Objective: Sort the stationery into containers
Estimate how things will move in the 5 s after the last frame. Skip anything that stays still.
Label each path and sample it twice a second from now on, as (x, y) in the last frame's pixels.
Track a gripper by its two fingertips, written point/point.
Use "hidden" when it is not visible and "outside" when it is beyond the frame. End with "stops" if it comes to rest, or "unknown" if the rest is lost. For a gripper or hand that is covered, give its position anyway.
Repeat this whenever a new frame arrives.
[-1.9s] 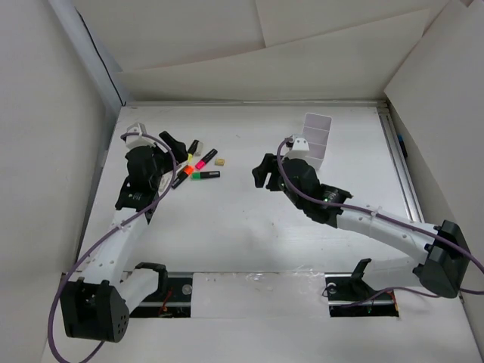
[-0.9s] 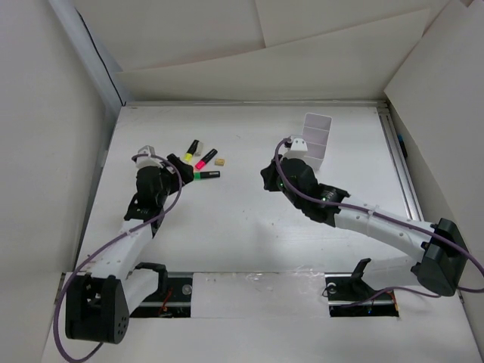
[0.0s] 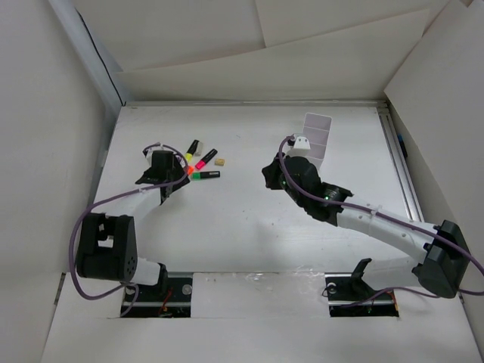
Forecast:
orange highlighter: (182, 177) (182, 177) (182, 177) (184, 176) hidden (193, 166) (207, 168) (219, 170) (222, 171) (224, 178) (252, 151)
left gripper: (188, 182)/(173, 170) (190, 178)/(175, 169) (194, 180)/(179, 172) (192, 183)/(181, 176) (191, 185)/(183, 179) (194, 180)/(188, 175) (208, 183)/(204, 178) (221, 186)/(217, 181) (224, 188)/(219, 183) (227, 193)/(222, 187) (234, 187)/(212, 172)
right gripper: (262, 171)/(270, 188) (262, 171)/(270, 188) (263, 170)/(271, 188) (263, 170)/(271, 188) (263, 170)/(271, 188) (258, 168)/(271, 183) (240, 167)/(258, 176) (224, 169)/(240, 173) (221, 168)/(230, 172) (220, 167)/(228, 170) (251, 138)/(258, 142)

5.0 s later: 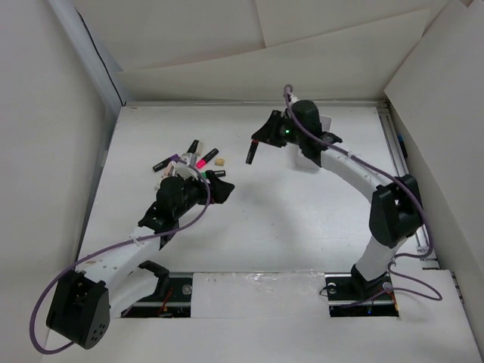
orange highlighter: (253, 150) (324, 114) (328, 116) (318, 122) (311, 126) stops
left gripper: (234, 187)/(212, 172) (229, 179)/(212, 163) (223, 186)/(209, 166) (220, 184)/(205, 164) (216, 183)/(201, 164) (211, 184)/(198, 169) (196, 190)/(200, 172) (192, 195)/(197, 174) (192, 198)/(196, 176) (190, 200)/(195, 178) (186, 204)/(192, 179)
right gripper: (252, 137)/(259, 141) (325, 110)/(330, 113) (327, 110)/(331, 116) (318, 109)/(328, 119) (301, 120)/(311, 131) (268, 149)/(276, 158) (227, 171)/(234, 175) (205, 172)/(216, 169) (196, 175)/(211, 172) (198, 185)/(213, 178) (197, 181)/(210, 178)

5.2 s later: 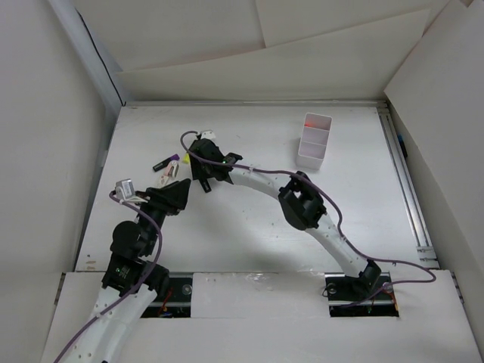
green highlighter: (203, 180) (207, 183) (223, 189) (232, 188) hidden hidden hidden (330, 113) hidden hidden hidden
left gripper: (185, 205)/(191, 180) (183, 206)/(189, 181) (185, 205)/(191, 180) (194, 203)/(201, 180) (209, 198)/(218, 181) (211, 197)/(220, 179) (212, 197)/(221, 179) (213, 197)/(221, 179) (213, 197)/(221, 179) (214, 188)/(213, 171) (216, 174)/(207, 161)
right gripper: (196, 178)/(207, 177) (201, 180)/(210, 179) (217, 185)/(226, 184) (251, 166)/(260, 165) (314, 122)/(321, 122) (320, 116)/(327, 115) (324, 114)/(331, 111) (323, 118)/(331, 111) (317, 127)/(325, 114) (297, 132)/(309, 125) (272, 160)/(279, 171)

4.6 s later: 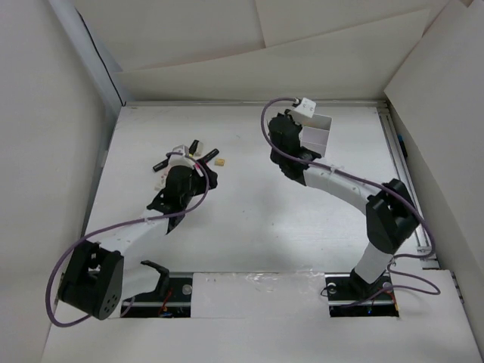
pink highlighter: (206, 159) hidden hidden (206, 159) (207, 158) (208, 158) (215, 151) (235, 161) (246, 176) (250, 178) (258, 173)
left gripper: (215, 185)/(210, 168) (216, 171)/(206, 159) (220, 163)/(205, 154) (218, 162)/(203, 154) (216, 162)/(204, 155) (214, 161)/(205, 156) (218, 157)/(211, 154) (236, 172)/(231, 167) (248, 185)/(242, 179) (252, 185)/(245, 180) (258, 186)/(247, 173)
right gripper: (287, 132)/(300, 130) (267, 169)/(272, 183) (278, 169)/(287, 186) (283, 168)/(293, 186) (285, 166)/(297, 186) (287, 164)/(301, 184) (286, 165)/(302, 184) (271, 163)/(291, 177) (254, 162)/(274, 170) (249, 164)/(263, 170) (255, 161)/(265, 167)

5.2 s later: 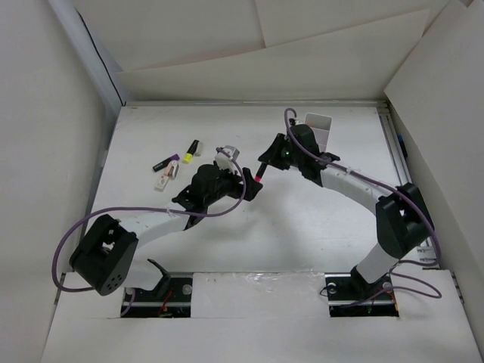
pink highlighter: (262, 169) (312, 126) (326, 114) (313, 120) (312, 123) hidden (312, 124) (312, 124) (312, 124) (312, 124) hidden
left gripper: (262, 187)/(247, 168) (262, 183)/(247, 166) (253, 177)/(240, 160) (248, 176)/(238, 156) (230, 173)/(221, 149) (205, 155)/(189, 147) (204, 156)/(187, 146) (204, 155)/(187, 147) (202, 155)/(189, 149) (199, 155)/(191, 151) (205, 163)/(198, 159)
right gripper: (259, 159)/(268, 164) (318, 116)/(324, 124) (327, 107)/(333, 113) (312, 112)/(319, 117) (307, 106)/(318, 121) (297, 136)/(307, 145) (297, 142)/(308, 153) (299, 141)/(310, 155) (300, 138)/(311, 154) (295, 137)/(309, 153) (283, 139)/(300, 153)

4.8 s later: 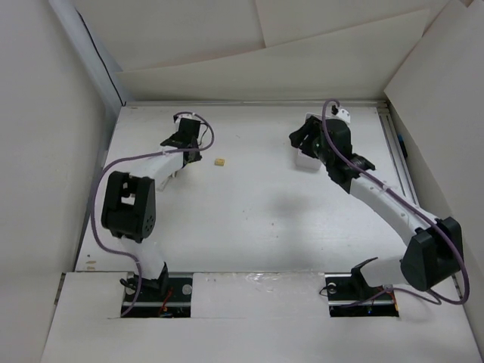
yellow highlighter: hidden (228, 172) (236, 172) (244, 172) (258, 161) (307, 133) hidden hidden hidden hidden hidden
left gripper: (198, 158)/(191, 154) (221, 175)/(215, 170) (238, 180)/(232, 175) (246, 178)/(240, 174) (252, 176)/(238, 160) (246, 170)/(230, 154) (238, 167)/(223, 152) (231, 165)/(217, 149) (214, 161)/(200, 149) (191, 158)/(178, 148) (176, 154)/(162, 152)
right gripper: (290, 137)/(305, 152) (269, 144)/(289, 154) (250, 152)/(269, 158) (242, 158)/(253, 162) (256, 149)/(265, 154) (308, 125)/(314, 132) (317, 122)/(323, 128) (311, 125)/(319, 130) (300, 134)/(310, 143) (287, 150)/(292, 162) (281, 157)/(284, 169)

